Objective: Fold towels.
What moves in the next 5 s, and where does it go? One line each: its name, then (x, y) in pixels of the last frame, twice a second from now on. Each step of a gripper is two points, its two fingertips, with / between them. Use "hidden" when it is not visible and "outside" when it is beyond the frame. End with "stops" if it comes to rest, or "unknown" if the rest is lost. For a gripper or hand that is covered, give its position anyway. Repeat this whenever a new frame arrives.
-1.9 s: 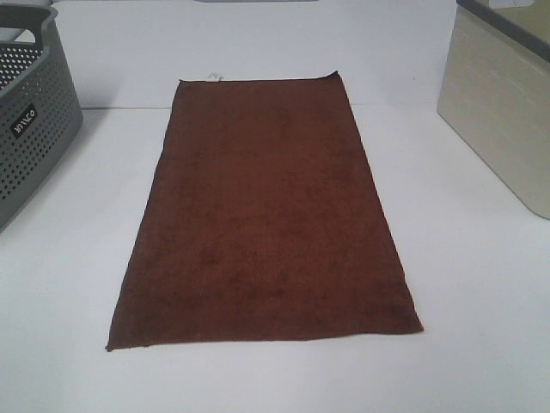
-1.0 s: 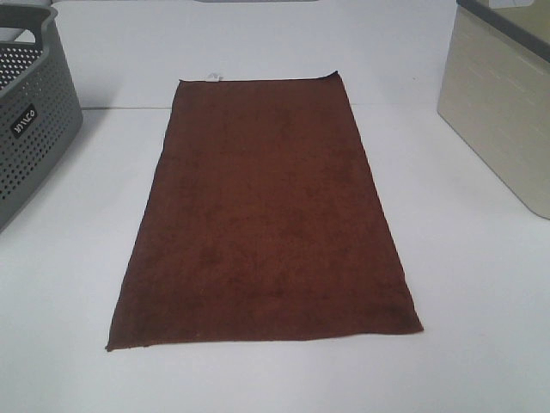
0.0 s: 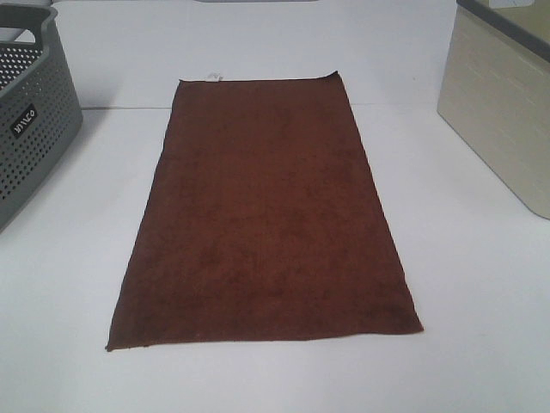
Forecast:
left gripper: outside outside outside outside outside outside outside (77, 250)/(22, 274) (111, 255)/(63, 280) (164, 260)/(127, 283) (187, 258)/(155, 275)
right gripper: outside outside outside outside outside outside (540, 256)/(548, 274) (470, 274)/(517, 289) (416, 277)/(474, 290) (374, 271)/(424, 282) (362, 271)/(398, 281)

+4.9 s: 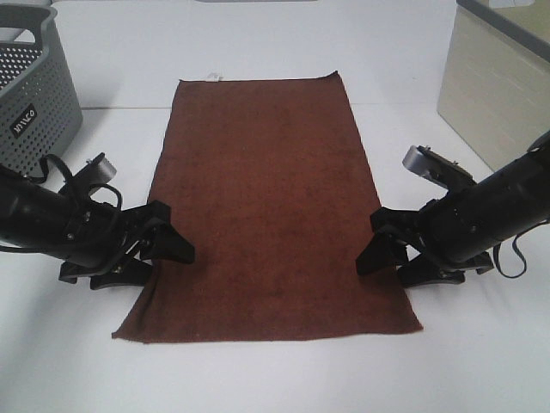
brown towel: (265, 220) (263, 222) (260, 230) (254, 272) (253, 259) (254, 217) (254, 174) (254, 161) stops
left gripper: (193, 256)/(156, 275) (169, 264)/(150, 275) (143, 279)/(139, 283) (110, 333)/(106, 338) (111, 305)/(106, 310) (145, 213)/(140, 217) (179, 121)/(174, 124) (180, 109)/(176, 112) (186, 102)/(173, 108) (196, 107)/(163, 122) (185, 128)/(141, 149)
right gripper: (357, 268)/(399, 280) (375, 278)/(396, 286) (394, 295)/(397, 300) (422, 352)/(427, 358) (418, 307)/(422, 313) (389, 212)/(393, 216) (359, 116)/(363, 119) (351, 110)/(355, 113) (340, 108)/(356, 110) (337, 113)/(371, 116) (347, 131)/(387, 139)

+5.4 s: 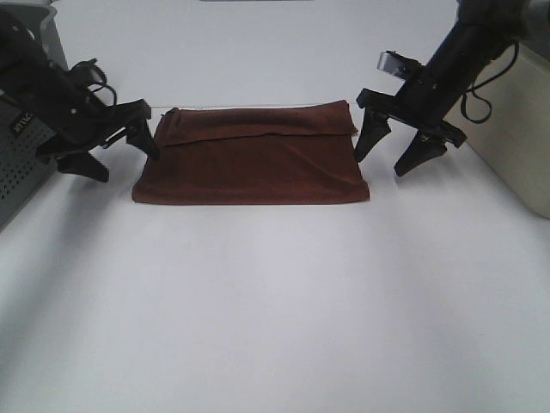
left gripper: (158, 157)/(107, 179) (165, 158)/(115, 177) (172, 162)/(129, 176) (178, 171)/(151, 176) (177, 179)/(167, 179) (169, 179)/(164, 179) (160, 178)/(155, 178) (156, 164)/(151, 165) (164, 139)/(151, 144) (181, 142)/(142, 159) (182, 146)/(136, 169)
right gripper: (357, 160)/(398, 174) (349, 169)/(387, 187) (342, 175)/(377, 193) (337, 176)/(369, 186) (339, 182)/(353, 185) (347, 178)/(352, 180) (354, 169)/(359, 171) (355, 153)/(359, 155) (341, 133)/(354, 137) (330, 140)/(365, 153) (332, 145)/(374, 158)

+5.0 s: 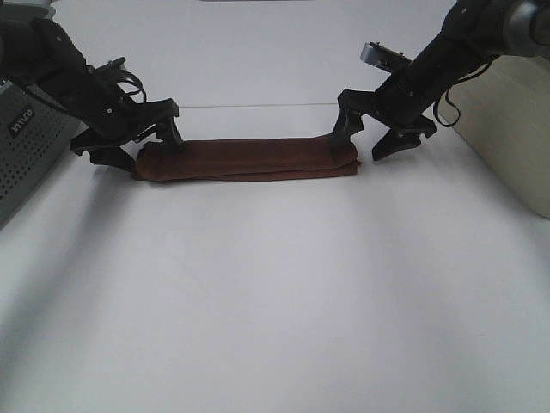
brown towel: (247, 159) (247, 159) (227, 149) (233, 141) (255, 141) (269, 146) (273, 147) (278, 149) stops
left gripper: (182, 146)/(136, 169) (173, 152)/(153, 160) (149, 122)/(144, 124) (186, 92)/(180, 95) (250, 84)/(235, 95) (296, 85)/(256, 117) (273, 42)/(227, 78) (245, 11)/(196, 45) (236, 5)/(187, 41) (233, 3)/(185, 36) (207, 18)/(150, 38)
right gripper: (332, 145)/(374, 158) (331, 145)/(374, 158) (331, 147)/(374, 160) (331, 152)/(374, 164) (329, 154)/(372, 168) (326, 153)/(369, 169) (317, 99)/(358, 119) (268, 55)/(302, 90) (258, 104)/(293, 131) (295, 129)/(335, 148) (317, 127)/(363, 143)

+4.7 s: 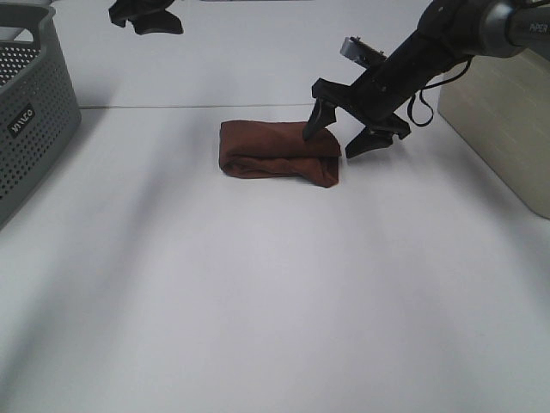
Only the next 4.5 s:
left gripper: (229, 0)/(182, 31) (187, 33)/(121, 45) outside outside outside outside outside outside outside outside
right gripper: (305, 138)/(347, 156) (328, 117)/(378, 132) (378, 96)/(443, 102) (501, 136)/(548, 142) outside outside outside outside outside outside

